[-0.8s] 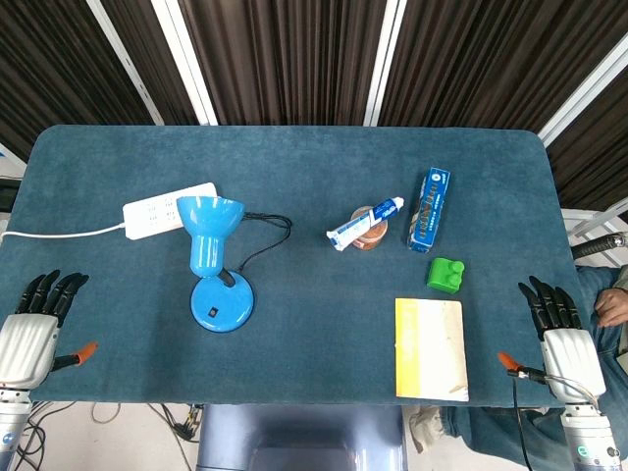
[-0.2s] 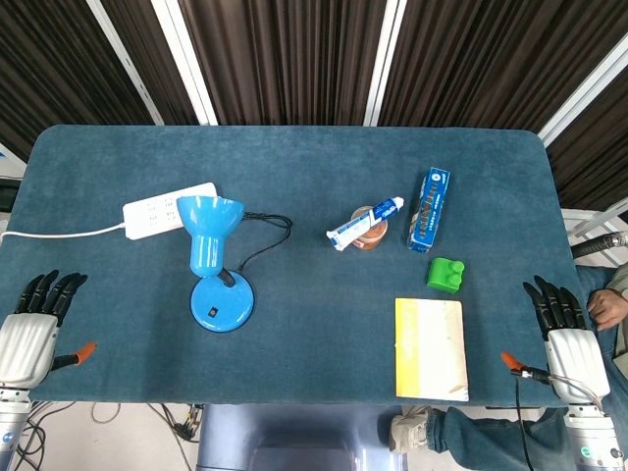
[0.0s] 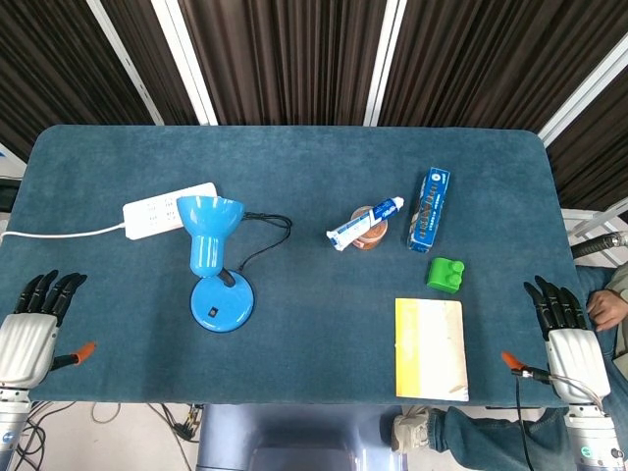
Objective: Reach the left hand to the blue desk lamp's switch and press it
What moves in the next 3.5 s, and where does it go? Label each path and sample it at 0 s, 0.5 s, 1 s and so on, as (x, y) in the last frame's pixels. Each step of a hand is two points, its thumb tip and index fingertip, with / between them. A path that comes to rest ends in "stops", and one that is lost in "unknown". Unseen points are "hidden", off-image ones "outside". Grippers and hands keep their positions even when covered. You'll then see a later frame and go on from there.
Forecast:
left robot hand: (94, 343)/(85, 277) (103, 330)/(107, 276) (140, 329)/(158, 290) (168, 338)/(191, 304) (183, 340)/(209, 310) (188, 340)/(214, 310) stops

